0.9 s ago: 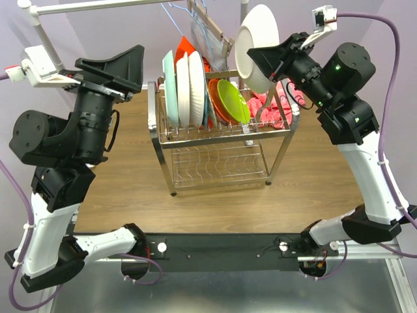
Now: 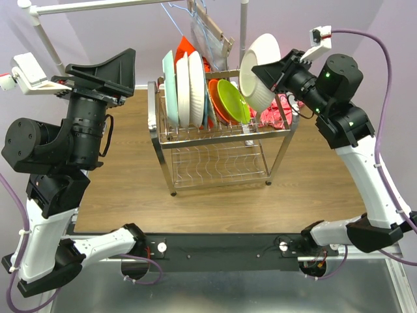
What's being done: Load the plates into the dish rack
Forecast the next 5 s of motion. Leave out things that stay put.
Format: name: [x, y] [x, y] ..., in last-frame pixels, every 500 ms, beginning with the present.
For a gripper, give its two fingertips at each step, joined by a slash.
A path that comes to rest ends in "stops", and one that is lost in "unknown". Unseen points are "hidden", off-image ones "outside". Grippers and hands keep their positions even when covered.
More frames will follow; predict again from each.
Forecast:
white woven-rim plate: [261, 73] [258, 77] [259, 73] [259, 70] [258, 77] [257, 80] [258, 85] [258, 87] [253, 87] stops
robot's left gripper: [118, 57]/[134, 47] [119, 58]/[134, 48] [117, 60]/[133, 50] [118, 62]/[133, 53] [118, 64]/[133, 54] [118, 64]/[133, 54] [118, 63]/[133, 53] [122, 62]/[137, 53] [121, 62]/[137, 52] [127, 60]/[143, 51] [112, 53]/[133, 43]
robot's right gripper: [256, 66]/[258, 66] [254, 71]/[256, 71] [253, 61]/[255, 62] [255, 63]/[257, 64] [254, 67]/[256, 67] [252, 71]/[254, 72] [253, 74]/[256, 75] [252, 76]/[257, 77] [246, 75]/[256, 74] [247, 73]/[268, 67] [282, 53]/[313, 44]

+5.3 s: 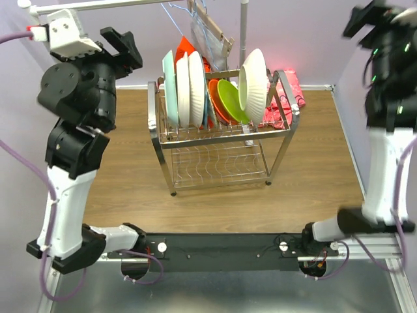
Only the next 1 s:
robot's left gripper: [99, 41]/[130, 31] [83, 89]/[112, 79] [80, 98]/[108, 86]
robot's right gripper: [356, 5]/[390, 13] [330, 57]/[354, 67] [344, 69]/[369, 82]

